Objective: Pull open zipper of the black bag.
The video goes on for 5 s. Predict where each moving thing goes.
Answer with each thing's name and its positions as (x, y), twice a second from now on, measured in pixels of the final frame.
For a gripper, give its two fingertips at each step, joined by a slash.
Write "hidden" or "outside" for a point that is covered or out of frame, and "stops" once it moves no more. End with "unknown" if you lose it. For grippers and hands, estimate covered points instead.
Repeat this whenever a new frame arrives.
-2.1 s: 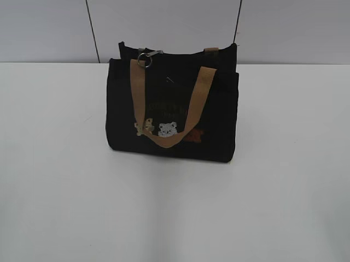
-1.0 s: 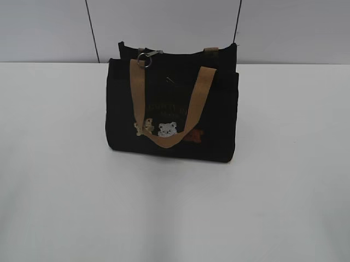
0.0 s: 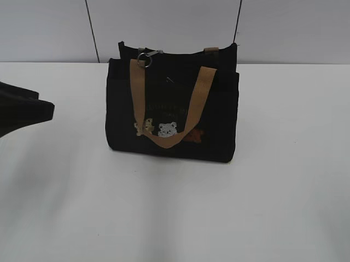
robot's left gripper: (31, 95)/(45, 106) (62, 94)/(76, 107) (90, 85)/(100, 94) (119, 104)/(124, 111) (123, 108)/(124, 109) stops
robot's right gripper: outside outside outside outside outside outside (341, 135)/outside (251, 70)/(265, 60) (164, 75)/(177, 64) (143, 79)/(157, 69) (140, 76)/(156, 68)

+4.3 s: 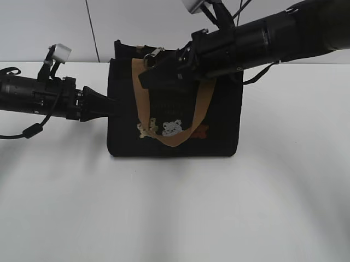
robot's left gripper: (124, 108)/(124, 109) (123, 108)/(124, 109) (123, 108)/(123, 109) (123, 109)/(124, 109) (123, 111)/(124, 111) (124, 113)/(124, 114) (123, 114)/(123, 114) (121, 116)/(123, 118) (99, 99)/(108, 105) (42, 110)/(57, 119) outside
robot's right gripper: (142, 81)/(156, 70) (141, 79)/(157, 70) (143, 74)/(156, 68) (154, 69)/(155, 69) (173, 58)/(173, 58) (210, 52)/(210, 52) (239, 51)/(239, 51) (238, 46)/(246, 45) (241, 52)/(256, 45) (257, 83)/(274, 71) (309, 120)/(331, 101)

